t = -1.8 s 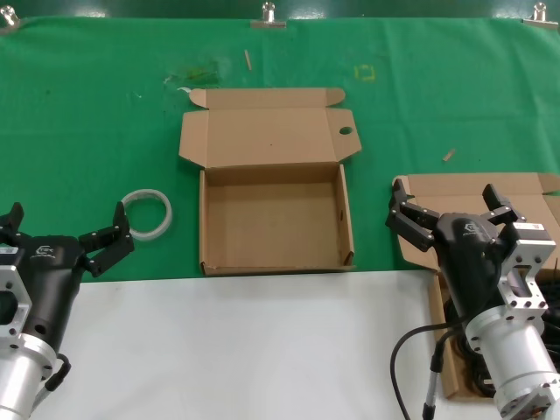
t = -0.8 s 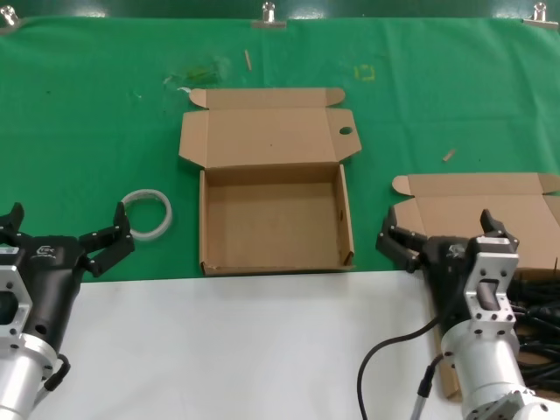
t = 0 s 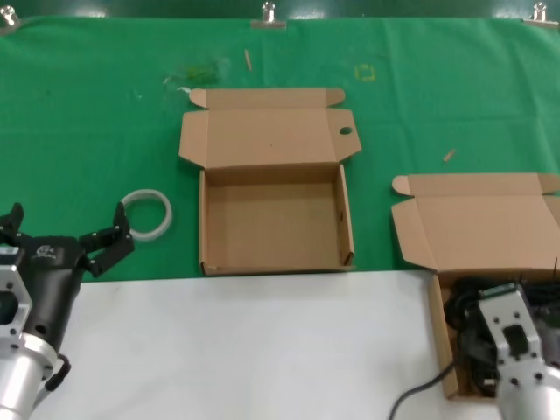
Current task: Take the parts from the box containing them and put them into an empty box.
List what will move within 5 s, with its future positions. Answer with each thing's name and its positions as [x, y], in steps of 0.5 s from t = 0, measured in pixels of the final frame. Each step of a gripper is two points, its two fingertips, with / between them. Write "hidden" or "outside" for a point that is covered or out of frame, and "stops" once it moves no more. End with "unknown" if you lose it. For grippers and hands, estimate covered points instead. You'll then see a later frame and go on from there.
bundled black power cord: [534, 296] [534, 296] [534, 296] [534, 296] [534, 296] [534, 296] [532, 298] [531, 292] [527, 256] [472, 211] [386, 187]
robot's right gripper: [479, 312]/outside [544, 344]/outside [530, 333]/outside [523, 335]/outside [520, 333]/outside [522, 331]/outside [532, 323]/outside [540, 312]/[557, 298] [555, 286]/outside [492, 222]/[503, 212] [398, 196]/[406, 186]

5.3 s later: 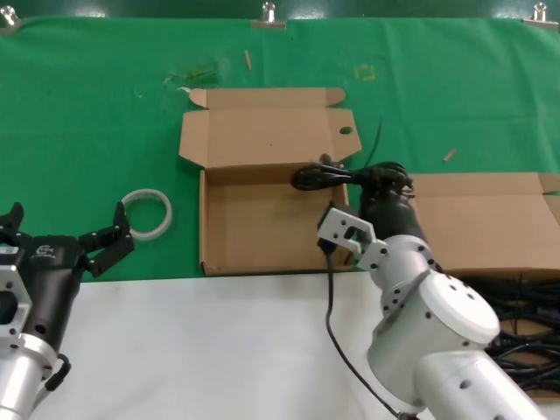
bundled black power cord: [351, 177] [319, 178] [291, 180] [283, 191] [283, 206] [281, 213] stops
robot's right gripper: [369, 186]/[375, 175] [335, 188]/[341, 177] [307, 186]/[312, 175] [297, 192]/[304, 180] [294, 197]/[307, 176] [289, 209]/[315, 167] [281, 216]/[326, 161] [281, 207]/[347, 160] [299, 194]/[378, 163] [333, 185]/[418, 170] [376, 183]/[463, 182]

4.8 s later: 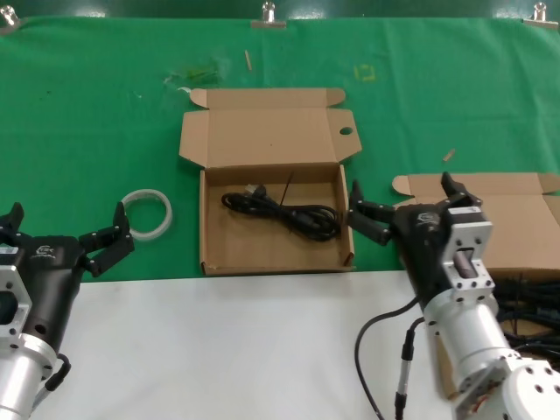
robot's right gripper: [358, 183]/[444, 177] [396, 184]/[483, 189] stops

